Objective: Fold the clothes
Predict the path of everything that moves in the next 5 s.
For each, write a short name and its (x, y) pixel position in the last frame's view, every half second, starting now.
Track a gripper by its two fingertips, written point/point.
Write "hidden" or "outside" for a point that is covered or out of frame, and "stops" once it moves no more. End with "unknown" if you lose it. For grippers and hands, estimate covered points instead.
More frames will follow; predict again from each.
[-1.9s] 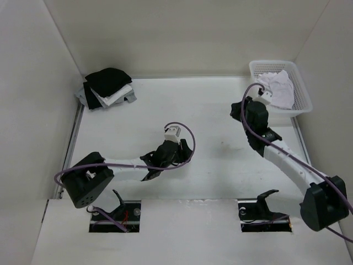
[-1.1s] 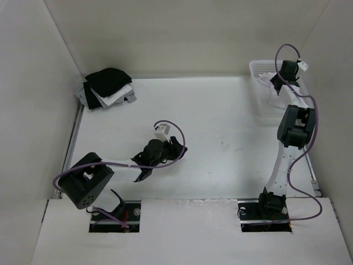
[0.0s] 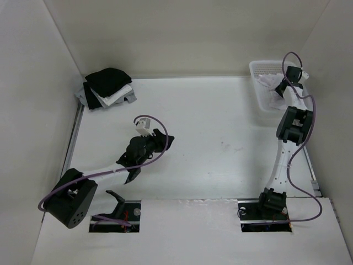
white tank top: (279, 90) (255, 108) (222, 131) (192, 153) (192, 153) (192, 152) (191, 152) (187, 149) (181, 147) (166, 150) (172, 149)
robot's left gripper: (167, 137)/(173, 136) (168, 137)/(174, 137) (156, 132)/(162, 130) (143, 138)/(148, 134) (162, 164)/(167, 164) (170, 177)/(178, 181) (172, 183)/(179, 187) (175, 183)/(176, 184) (160, 135)/(162, 135) (120, 82)/(121, 83) (145, 77)/(147, 76)
robot's right gripper: (281, 94)/(281, 94) (286, 55)/(286, 55) (260, 43)/(260, 43) (202, 97)/(202, 97) (198, 134)/(198, 134) (198, 192)/(203, 191) (193, 197)/(200, 196) (191, 198)/(191, 198) (201, 164)/(201, 164) (234, 104)/(234, 104) (210, 94)/(210, 94)

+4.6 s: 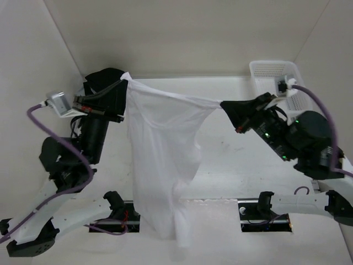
white tank top: (164, 152) (174, 148) (181, 149) (181, 149) (190, 139) stops
robot's left gripper: (126, 78)/(127, 78) (147, 79)/(149, 78) (149, 113)/(154, 111) (138, 152)/(147, 149) (145, 157)/(147, 156) (143, 161)/(150, 159) (151, 158)/(154, 157) (141, 166)/(149, 164) (151, 169)/(153, 168) (140, 158)/(148, 156) (139, 170)/(146, 167)
robot's right gripper: (220, 100)/(220, 100) (208, 81)/(208, 81) (203, 119)/(203, 119) (205, 162)/(209, 163) (216, 139)/(216, 139) (214, 135)/(217, 136) (220, 143)/(223, 145) (221, 143)/(222, 144) (218, 146)/(221, 147) (216, 146)/(216, 146) (217, 146)/(217, 146)

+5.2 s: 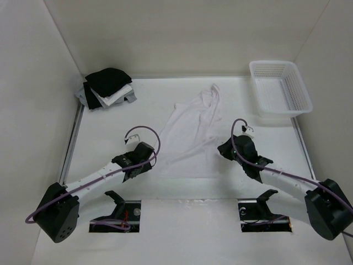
white tank top: (190, 138) (190, 138) (189, 138) (188, 137) (186, 130) (172, 123) (175, 129) (180, 75) (182, 102) (178, 141) (181, 129)
robot's left gripper: (141, 167)/(147, 165) (146, 165)/(148, 164) (143, 157)/(144, 156) (145, 159)/(146, 158) (136, 121)/(137, 120) (68, 78)/(69, 78) (124, 73)/(125, 72) (115, 41)/(116, 40) (130, 122)/(131, 121) (133, 160)/(134, 159) (149, 101)/(150, 100)
robot's right gripper: (218, 147)/(219, 147) (220, 152)/(223, 153) (215, 170)/(218, 172) (213, 176)/(214, 176) (220, 144)/(220, 144) (276, 83)/(276, 83) (227, 70)/(227, 70) (238, 27)/(238, 27) (218, 141)/(218, 141) (209, 187)/(209, 187) (219, 113)/(219, 113)

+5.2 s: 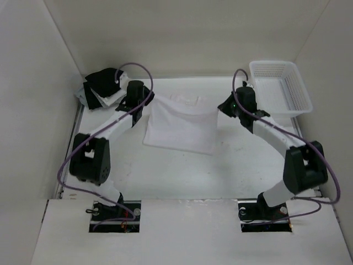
white tank top: (182, 124) (182, 122) (182, 122) (182, 122) (182, 122) (179, 135) (178, 157) (180, 154) (182, 142) (182, 147) (184, 149)
robot's left gripper: (151, 93)/(152, 92) (144, 115)/(147, 112) (141, 143)/(145, 139) (145, 138)/(146, 136) (145, 138)/(146, 136) (143, 129)/(144, 128) (124, 126)/(125, 126) (143, 120)/(144, 119) (144, 114)/(146, 113) (144, 140)/(145, 139) (138, 151)/(141, 148)
robot's right gripper: (219, 107)/(219, 107) (213, 116)/(214, 117) (212, 148)/(214, 149) (210, 146)/(212, 147) (212, 149)/(213, 150) (209, 146)/(209, 146) (227, 147)/(227, 147) (224, 125)/(224, 125) (222, 120)/(222, 120) (221, 154)/(221, 154) (221, 153)/(226, 156)

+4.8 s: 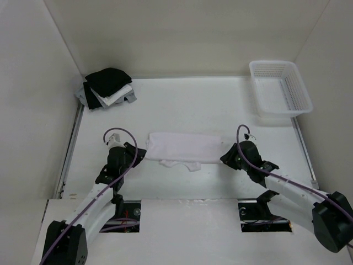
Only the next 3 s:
white tank top: (184, 149) (184, 149) (201, 148) (208, 147) (201, 149) stops
robot's left gripper: (141, 152)/(144, 150) (141, 152)/(144, 149) (152, 151)/(156, 149) (154, 147)/(157, 144) (152, 146)/(155, 143) (161, 151)/(166, 149) (158, 151)/(163, 149)
robot's right gripper: (221, 158)/(223, 159) (217, 150)/(218, 151) (233, 137)/(233, 137) (207, 137)/(207, 137) (179, 144)/(182, 144) (230, 145)/(232, 146) (247, 143)/(250, 145)

